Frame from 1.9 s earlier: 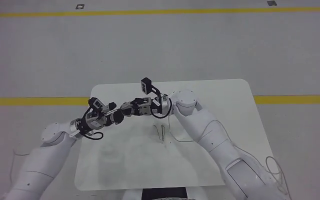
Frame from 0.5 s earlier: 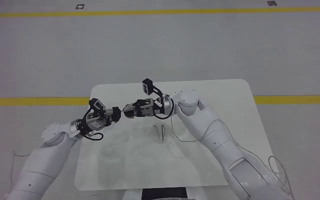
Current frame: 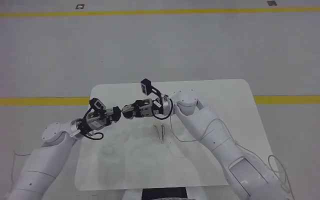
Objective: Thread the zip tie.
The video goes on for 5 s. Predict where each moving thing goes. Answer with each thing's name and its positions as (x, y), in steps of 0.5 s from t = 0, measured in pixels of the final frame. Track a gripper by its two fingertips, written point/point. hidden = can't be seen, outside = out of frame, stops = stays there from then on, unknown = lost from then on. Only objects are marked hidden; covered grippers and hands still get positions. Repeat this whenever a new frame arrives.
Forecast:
black zip tie: (114, 113) (114, 113) (108, 111) (101, 106) (94, 101) stops
robot's left gripper: (121, 111)/(120, 110) (119, 110)/(119, 109) (111, 107)/(111, 107) (106, 100)/(106, 99) (100, 98)/(99, 98) stops
robot's right gripper: (121, 111)/(121, 111) (121, 108)/(122, 112) (132, 92)/(137, 112) (134, 91)/(143, 108) (145, 103)/(166, 107) (142, 119)/(166, 118) (140, 122)/(163, 120) (139, 123)/(163, 121) (141, 133)/(165, 129) (141, 134)/(164, 128) (139, 140)/(163, 130)

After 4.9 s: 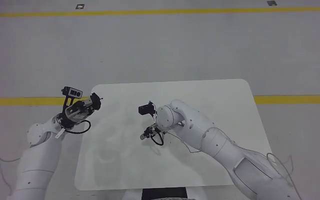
black zip tie: (158, 132) (158, 132) (158, 132) (158, 132) (158, 132) (158, 132) (158, 132) (158, 132) (157, 129) (156, 126) (154, 122)
robot's right gripper: (139, 139)/(163, 130) (139, 137)/(162, 128) (138, 137)/(162, 127) (142, 136)/(164, 124) (152, 132)/(158, 129) (154, 132)/(158, 129) (155, 131)/(159, 129) (158, 131)/(158, 131) (157, 128)/(157, 128) (156, 124)/(156, 124) (153, 118)/(153, 118)

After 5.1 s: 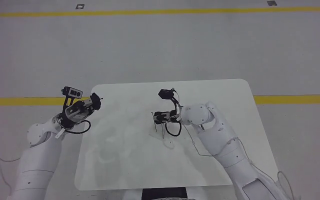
black zip tie: (94, 101) (94, 101) (94, 101) (107, 98) (115, 95) (117, 94) stops
black zip tie: (154, 122) (144, 105) (141, 90) (137, 82) (134, 80) stops
robot's left gripper: (100, 98)/(99, 98) (100, 98)/(99, 98) (100, 98)/(99, 98) (113, 95)/(113, 95) (119, 93)/(119, 93) (122, 90)/(122, 90) stops
robot's right gripper: (153, 118)/(153, 118) (143, 102)/(144, 102) (141, 87)/(141, 87) (136, 78)/(137, 78) (136, 77)/(136, 77) (134, 78)/(134, 78) stops

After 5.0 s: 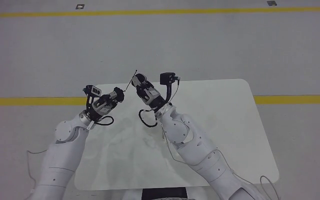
black zip tie: (131, 80) (130, 80) (131, 81) (131, 81) (131, 81) (130, 83) (130, 84) (129, 87) stops
robot's right gripper: (132, 76)/(133, 76) (132, 77)/(132, 77) (131, 78)/(132, 78) (132, 78)/(132, 78) (133, 77)/(133, 77) (131, 80)/(131, 79) (131, 80)/(131, 80) (129, 83)/(129, 83) (131, 81)/(131, 81) (128, 83)/(129, 83) (128, 83)/(128, 83)

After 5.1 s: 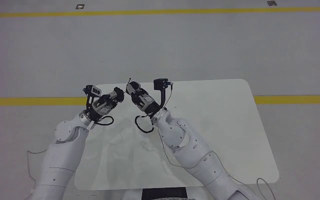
black zip tie: (117, 94) (117, 94) (117, 94) (115, 93) (110, 90) (103, 89) (100, 88) (101, 88) (101, 87) (107, 87) (108, 87)
black zip tie: (126, 89) (126, 88) (127, 88) (124, 86) (116, 80) (105, 76) (99, 74) (99, 74) (98, 73) (105, 72) (107, 73)
robot's left gripper: (122, 90)/(122, 90) (122, 90)/(122, 90) (122, 90)/(122, 90) (123, 90)/(122, 90) (113, 89)/(113, 89) (109, 86)/(109, 86) (101, 86)/(101, 86) (103, 87)/(102, 87) (101, 85)/(101, 84) (108, 84)/(108, 84) (110, 84)/(110, 84)
robot's right gripper: (127, 85)/(127, 85) (127, 84)/(127, 84) (124, 84)/(135, 82) (132, 88)/(148, 83) (132, 88)/(148, 83) (132, 88)/(148, 84) (139, 81)/(136, 94) (139, 78)/(131, 96) (142, 71)/(120, 95) (145, 69)/(119, 93) (142, 69)/(118, 92)

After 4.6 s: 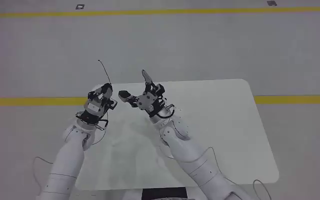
black zip tie: (106, 72) (107, 73) (107, 73) (107, 73) (107, 73) (107, 73) (107, 73) (104, 74) (108, 78) (112, 82) (117, 83)
robot's right gripper: (145, 69)/(119, 93) (139, 70)/(118, 91) (128, 77)/(117, 89) (122, 81)/(113, 90) (117, 83)/(113, 87) (115, 83)/(110, 87) (114, 82)/(111, 86) (113, 83)/(113, 83) (117, 83)/(117, 83) (122, 84)/(122, 84) (127, 83)/(127, 83)

